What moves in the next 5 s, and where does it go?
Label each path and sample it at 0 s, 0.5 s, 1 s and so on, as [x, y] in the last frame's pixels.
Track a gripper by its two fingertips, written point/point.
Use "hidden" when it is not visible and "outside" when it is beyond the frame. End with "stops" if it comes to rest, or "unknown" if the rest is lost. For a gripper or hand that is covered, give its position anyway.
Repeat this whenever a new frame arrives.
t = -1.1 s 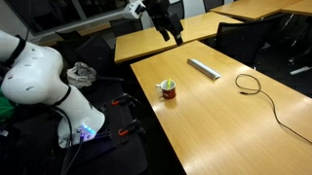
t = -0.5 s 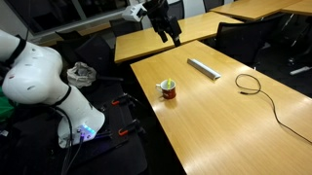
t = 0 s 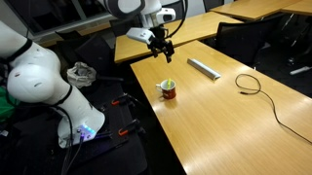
yellow highlighter: [169, 87] [169, 87] [169, 87] [169, 87] [169, 87] [169, 87] [169, 88] [174, 95] [179, 103] [184, 109] [191, 114]
gripper: [169, 61]/[157, 57] [170, 77]/[158, 74] [171, 78]/[158, 75] [168, 83]/[157, 80] [169, 87]/[164, 86] [171, 87]/[165, 86] [171, 86]/[168, 86] [172, 75]/[169, 75] [180, 84]/[177, 84] [186, 109]/[183, 109] [196, 114]/[192, 115]

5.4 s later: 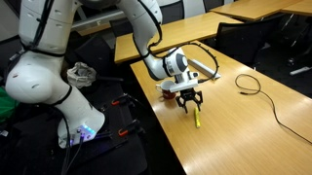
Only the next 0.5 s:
gripper: [199, 110]/[188, 112] [193, 92]/[179, 91]

